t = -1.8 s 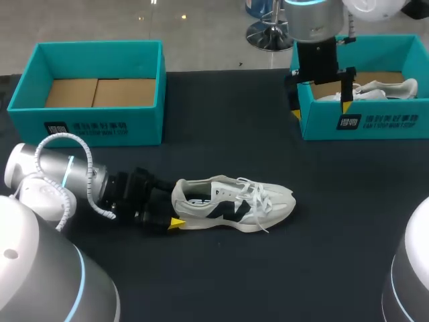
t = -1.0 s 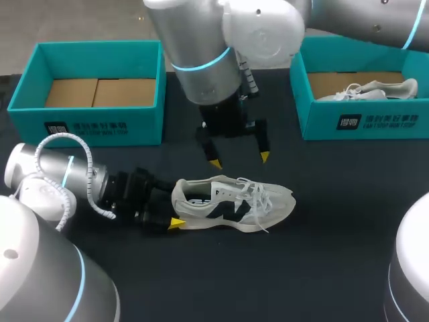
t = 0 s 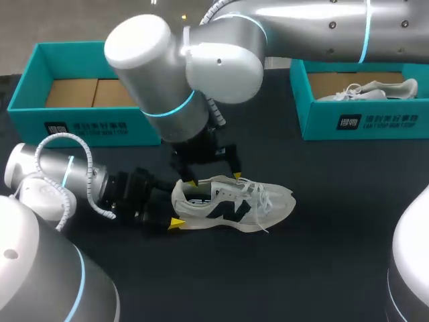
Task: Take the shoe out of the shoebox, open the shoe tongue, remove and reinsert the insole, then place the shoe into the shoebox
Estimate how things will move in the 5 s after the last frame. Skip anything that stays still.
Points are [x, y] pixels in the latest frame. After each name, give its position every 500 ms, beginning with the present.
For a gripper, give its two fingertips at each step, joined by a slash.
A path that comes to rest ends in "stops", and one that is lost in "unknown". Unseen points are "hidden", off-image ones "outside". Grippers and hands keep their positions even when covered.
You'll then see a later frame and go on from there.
robot's right gripper: [198, 185]/[234, 178] [201, 194]/[235, 185] [213, 199]/[246, 190] [236, 193]/[245, 190] [255, 187]/[256, 187] [234, 191]/[260, 185] [239, 195]/[259, 191] [259, 184]/[260, 184] [269, 182]/[271, 182] [224, 169]/[254, 163] [201, 171]/[234, 148]

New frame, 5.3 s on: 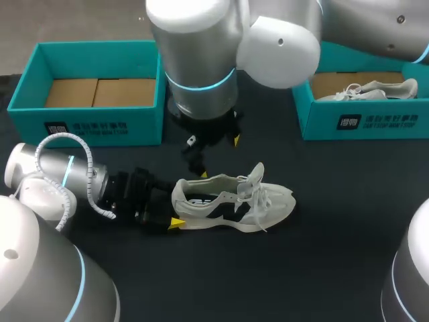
robot's right gripper: [204, 174]/[230, 146] [197, 188]/[207, 157] [208, 188]/[204, 165] [210, 188]/[210, 185] [218, 191]/[218, 191] [220, 191]/[220, 191] [217, 201]/[218, 196] [214, 208]/[216, 198] [211, 215]/[211, 210] [215, 216]/[215, 216] [218, 206]/[218, 206]

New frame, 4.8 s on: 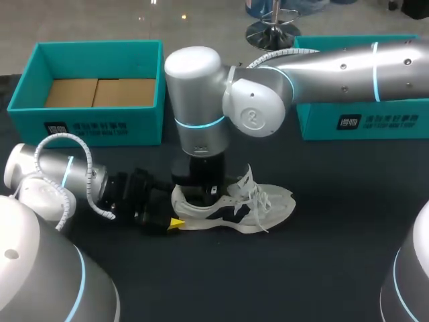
robot's right gripper: [216, 214]/[216, 214] [222, 193]/[222, 193] [219, 195]/[219, 195] [218, 196]/[218, 194] [215, 205]/[217, 193] [208, 218]/[210, 208] [209, 217]/[209, 216] [216, 208]/[216, 208] [221, 192]/[221, 192] [218, 195]/[218, 195] [217, 204]/[219, 194]

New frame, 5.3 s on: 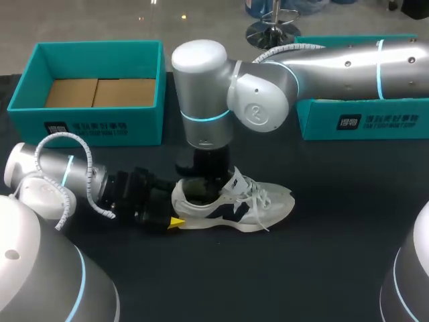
black insole: [232, 207] [231, 210] [231, 211] [231, 208] [232, 205] [233, 197] [230, 197] stops
robot's right gripper: [218, 209]/[220, 199] [213, 216]/[214, 210] [213, 216]/[213, 214] [213, 211]/[214, 210] [217, 200]/[218, 198] [226, 187]/[226, 186] [224, 179]/[224, 179] [217, 176]/[217, 169] [217, 179]/[214, 160] [200, 189]/[197, 171] [195, 195]/[193, 184]

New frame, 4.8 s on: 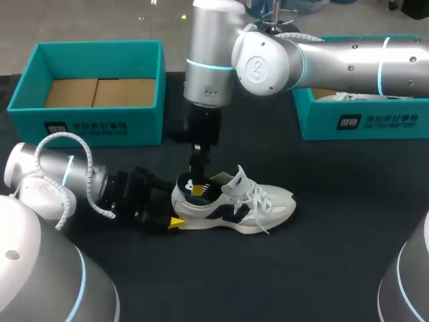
white sneaker: [233, 205] [233, 205] [231, 201] [225, 192] [233, 201] stops
black insole: [229, 198] [229, 200] [223, 190] [209, 165] [207, 171] [198, 160] [191, 134] [187, 81] [186, 78] [181, 71] [175, 62]
robot's right gripper: [196, 196]/[193, 180] [193, 190]/[193, 187] [190, 175]/[190, 174] [180, 126]/[180, 125] [179, 145]/[179, 144] [170, 133]/[169, 133] [159, 102]/[158, 101] [153, 59]/[153, 58] [153, 58]/[153, 57] [151, 56]/[151, 54] [144, 25]/[145, 24]

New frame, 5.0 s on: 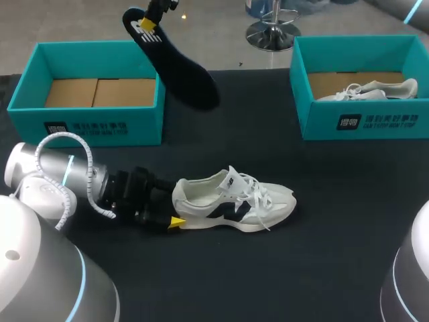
black insole: [174, 62] [187, 57] [211, 43] [223, 27] [223, 24] [223, 24] [223, 24] [225, 26] [234, 28] [242, 26] [242, 27]
robot's left gripper: [186, 197]/[184, 222] [186, 197]/[183, 222] [186, 197]/[183, 222] [186, 197]/[183, 222] [185, 196]/[182, 224] [173, 193]/[169, 223] [161, 179]/[150, 210] [154, 169]/[142, 201] [159, 166]/[149, 196] [165, 163]/[156, 192] [186, 157]/[179, 187]
robot's right gripper: [144, 26]/[145, 25] [172, 8]/[172, 8] outside outside outside outside outside outside outside outside outside

